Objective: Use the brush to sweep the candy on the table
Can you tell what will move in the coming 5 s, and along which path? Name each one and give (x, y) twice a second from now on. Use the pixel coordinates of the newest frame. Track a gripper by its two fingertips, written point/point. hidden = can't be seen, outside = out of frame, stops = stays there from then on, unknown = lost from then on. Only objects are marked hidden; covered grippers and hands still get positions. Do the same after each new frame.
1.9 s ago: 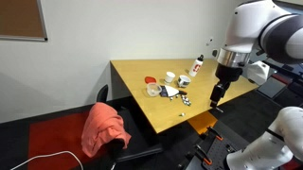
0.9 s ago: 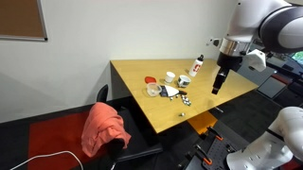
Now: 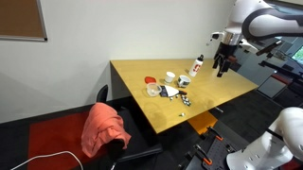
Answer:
gripper: (214, 68)/(218, 76) (213, 68)/(217, 76) (209, 67)/(214, 74) (211, 70)/(215, 76) (211, 70)/(215, 75) (205, 72)/(207, 77) (200, 81)/(202, 86) (199, 81)/(201, 86) (194, 84)/(197, 89) (189, 86)/(192, 91) (189, 86)/(191, 91)

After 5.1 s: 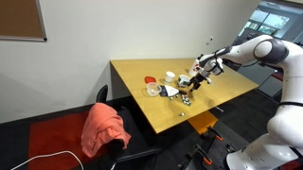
white brush with black bristles: (172, 92) (172, 92) (172, 92) (172, 91) (171, 90) (171, 89) (172, 88) (175, 89) (177, 95) (181, 96) (186, 98)
gripper: (188, 86)/(191, 91) (186, 86)/(188, 91) (184, 87)/(186, 92) (182, 88)/(184, 94) (182, 91)/(183, 94) (182, 90)/(182, 93) (183, 87)/(184, 90) (187, 85)/(188, 88) (188, 88)/(190, 91) (191, 91)/(193, 94) (198, 91)/(200, 94)

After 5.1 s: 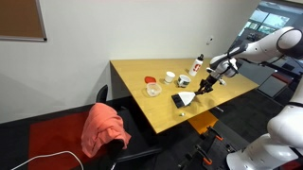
white brush with black bristles: (187, 98) (192, 97) (196, 96) (198, 95) (195, 94) (190, 91) (185, 90) (180, 92) (176, 94) stops
pile of green and white candies: (186, 100) hidden hidden (193, 100) stops
small wrapped candy: hidden (177, 95) (179, 94) (179, 94) (178, 94) (176, 94) (171, 94) (167, 94) (163, 93) stops
gripper: (199, 91)/(201, 94) (204, 91)/(206, 94) (207, 91)/(209, 94) (210, 90)/(212, 93) (207, 89)/(209, 91) (202, 83)/(204, 86) (195, 81)/(197, 84) (192, 84)/(194, 87) (187, 92)/(189, 94) (187, 92)/(188, 95) (195, 86)/(200, 92)

